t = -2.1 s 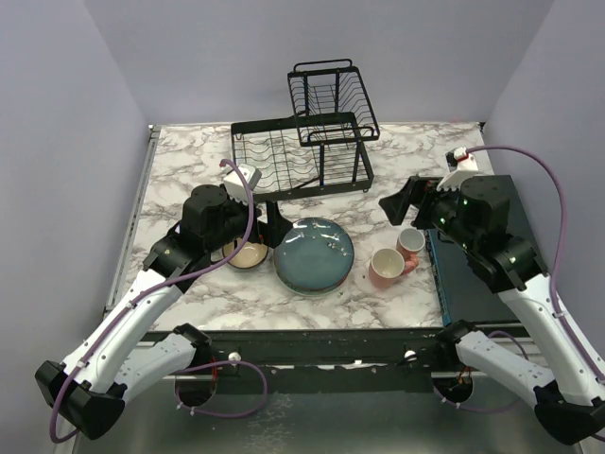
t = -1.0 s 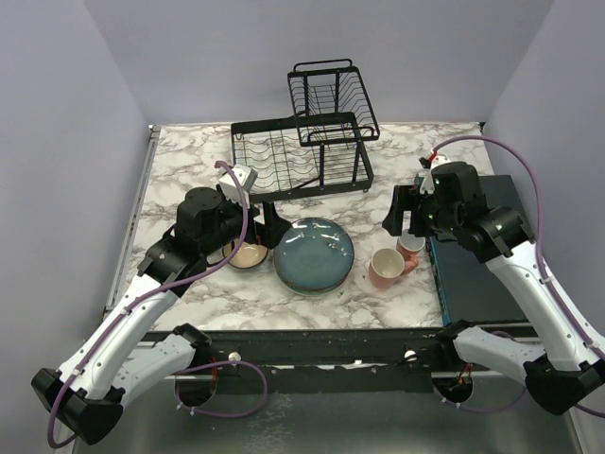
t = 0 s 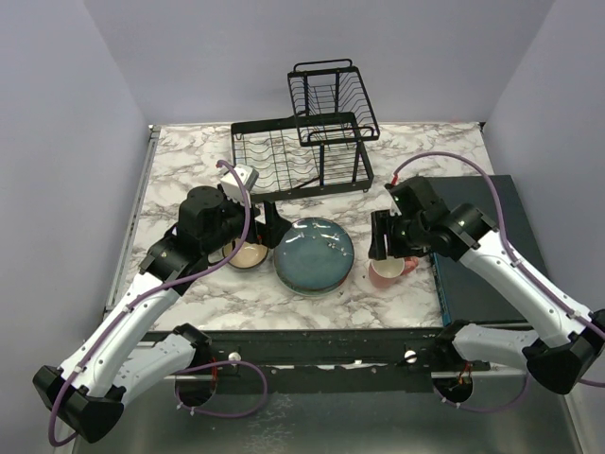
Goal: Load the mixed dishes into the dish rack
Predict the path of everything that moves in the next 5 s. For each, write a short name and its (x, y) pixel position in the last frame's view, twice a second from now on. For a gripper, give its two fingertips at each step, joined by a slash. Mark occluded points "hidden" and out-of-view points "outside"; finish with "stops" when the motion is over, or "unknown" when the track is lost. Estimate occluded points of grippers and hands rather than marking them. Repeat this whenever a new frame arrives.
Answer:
robot's right gripper: (371, 254)/(392, 252) (356, 225)/(378, 220) (342, 179)/(364, 171) (332, 151)/(358, 133) (335, 142)/(354, 118) (335, 146)/(348, 120) (334, 148)/(346, 123) (336, 145)/(346, 125) (340, 133)/(341, 130) (339, 134)/(341, 130) (341, 141)/(344, 137)

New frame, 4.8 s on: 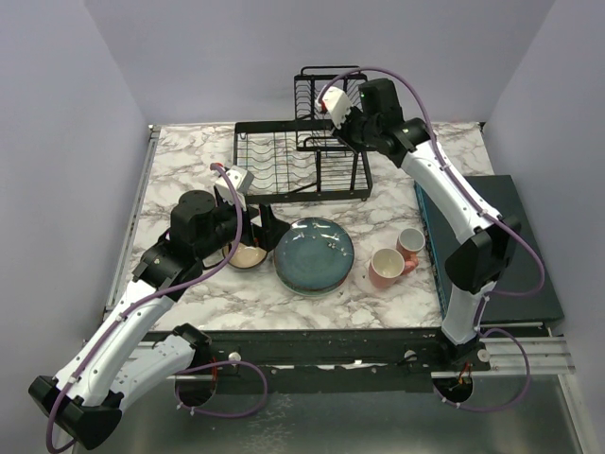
black wire dish rack: (309, 144) (319, 146) (329, 151) (330, 158) (327, 164) (326, 166) (325, 169) (325, 171) (325, 171) (321, 167) (320, 166)
teal plate: (314, 255) (314, 255) (314, 255) (314, 255) (313, 256) (309, 261) (307, 266) (304, 270) stops
robot's right gripper: (340, 139)/(342, 135) (345, 144)/(348, 141) (348, 150)/(351, 148) (338, 159)/(341, 157) (325, 166)/(328, 165) (319, 171)/(321, 171) (314, 175)/(315, 175) (312, 174)/(314, 174) (312, 173)/(313, 173) (304, 166)/(305, 166) (297, 166)/(308, 165)

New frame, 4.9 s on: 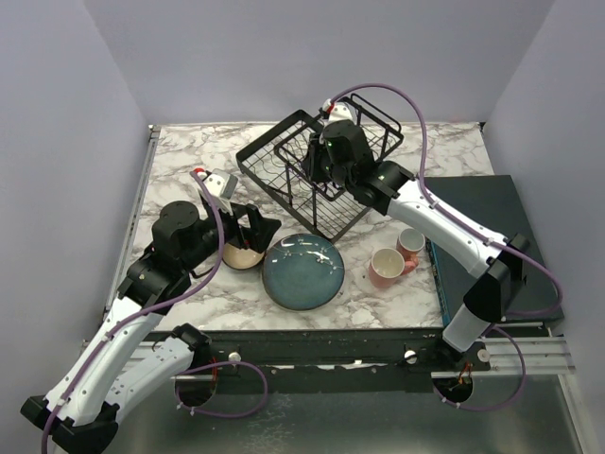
robot's left gripper: (250, 208)/(280, 221) (250, 208)/(281, 221) (254, 212)/(283, 226) (270, 223)/(296, 234) (300, 252)/(327, 258) (335, 267)/(367, 272) (352, 262)/(383, 263) (363, 262)/(385, 261) (364, 266)/(378, 266) (368, 266)/(370, 266) (370, 267)/(370, 267)
robot's right gripper: (301, 165)/(306, 165) (300, 165)/(316, 162) (332, 184)/(357, 178) (373, 215)/(399, 210) (391, 242)/(418, 241) (403, 246)/(428, 251) (411, 247)/(435, 253) (414, 247)/(437, 253) (416, 249)/(439, 255) stops

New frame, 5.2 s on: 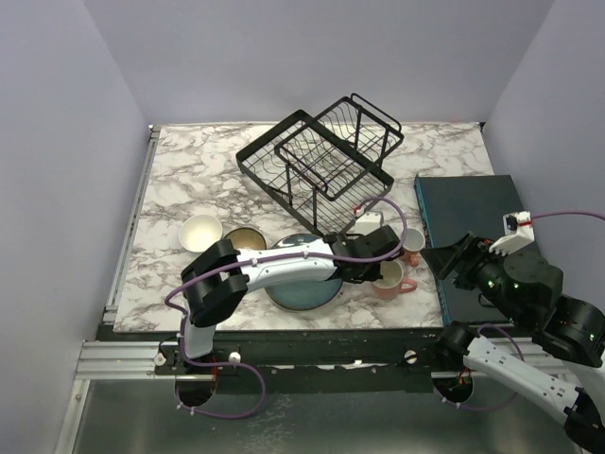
large pink mug: (390, 279) (390, 278) (376, 263) (360, 249) (340, 231) (330, 219) (325, 222) (320, 225) (317, 228) stops
robot's left gripper: (372, 272)/(372, 272) (371, 271)/(371, 271) (355, 258)/(356, 258) (341, 247)/(342, 247) (323, 228)/(323, 227) (313, 219)/(313, 218) (312, 220)/(312, 219) (310, 221)/(310, 220) (309, 225)/(308, 224) stops
robot's right gripper: (423, 248)/(445, 254) (426, 246)/(448, 252) (422, 240)/(444, 244) (403, 238)/(424, 234) (375, 241)/(396, 224) (354, 251)/(372, 219) (352, 266)/(367, 226) (339, 265)/(351, 223) (335, 260)/(347, 215) (329, 259)/(338, 213) (321, 257)/(326, 212)

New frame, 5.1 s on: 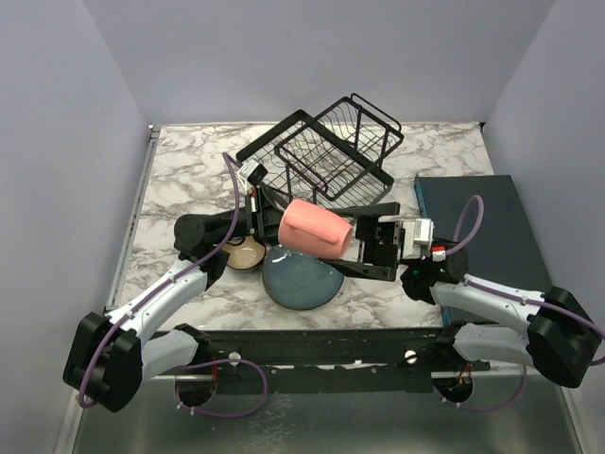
large pink mug: (315, 229) (315, 230) (315, 230) (313, 230) (312, 229) (310, 233) (327, 240) (334, 235) (341, 230) (347, 231) (347, 228)
robot's left gripper: (309, 226)/(309, 225) (309, 225)/(308, 225) (309, 225)/(308, 225) (308, 227)/(308, 226) (306, 226)/(306, 226) (307, 229)/(305, 227) (310, 231)/(304, 225) (305, 228)/(300, 221) (302, 229)/(302, 222) (294, 231)/(300, 226) (284, 234)/(293, 231)
robot's right gripper: (320, 256)/(326, 212) (318, 259)/(323, 211) (320, 261)/(323, 210) (320, 263)/(323, 212) (321, 253)/(324, 215) (320, 255)/(324, 215) (337, 265)/(343, 223) (344, 258)/(354, 218) (342, 244)/(355, 212) (347, 243)/(364, 218) (342, 238)/(361, 217)

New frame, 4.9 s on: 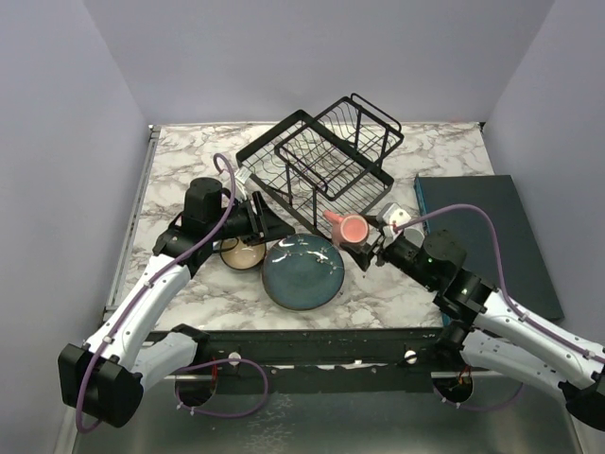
large pink mug: (348, 230) (345, 220) (353, 210) (346, 207) (341, 206) (337, 209) (336, 211) (333, 211) (327, 210) stops
robot's left gripper: (286, 232)/(294, 229) (279, 236)/(288, 234) (272, 236)/(282, 234) (269, 235)/(279, 234) (269, 236)/(278, 234) (269, 236)/(278, 234) (268, 235)/(278, 234) (268, 235)/(278, 234) (268, 235)/(278, 234) (266, 235)/(278, 233) (262, 236)/(282, 233)
robot's right gripper: (343, 239)/(362, 218) (340, 227)/(359, 209) (345, 213)/(365, 201) (341, 207)/(360, 196) (336, 206)/(355, 196) (333, 210)/(350, 201) (332, 212)/(349, 203) (331, 213)/(349, 202) (327, 207)/(350, 194) (328, 203)/(351, 189) (335, 205)/(360, 191)

